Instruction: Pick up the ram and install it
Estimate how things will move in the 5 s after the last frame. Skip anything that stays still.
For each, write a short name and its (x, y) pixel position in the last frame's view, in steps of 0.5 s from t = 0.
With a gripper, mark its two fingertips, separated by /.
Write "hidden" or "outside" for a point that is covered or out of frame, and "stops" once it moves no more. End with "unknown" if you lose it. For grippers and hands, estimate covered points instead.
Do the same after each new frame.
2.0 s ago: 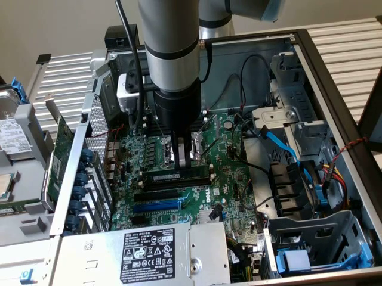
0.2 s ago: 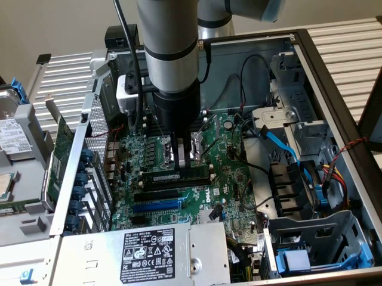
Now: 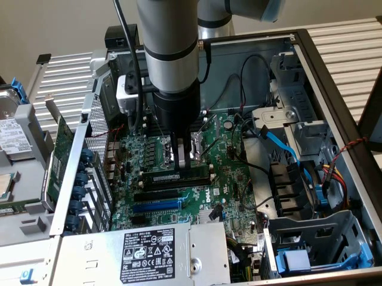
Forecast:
black robot gripper: (184, 176)/(184, 173) (184, 177)/(184, 174) (184, 177)/(184, 174) (184, 177)/(184, 174) (184, 178)/(184, 172) (184, 179)/(184, 171) (184, 177)/(183, 169) (184, 175)/(183, 167) (183, 173)/(183, 165) stops

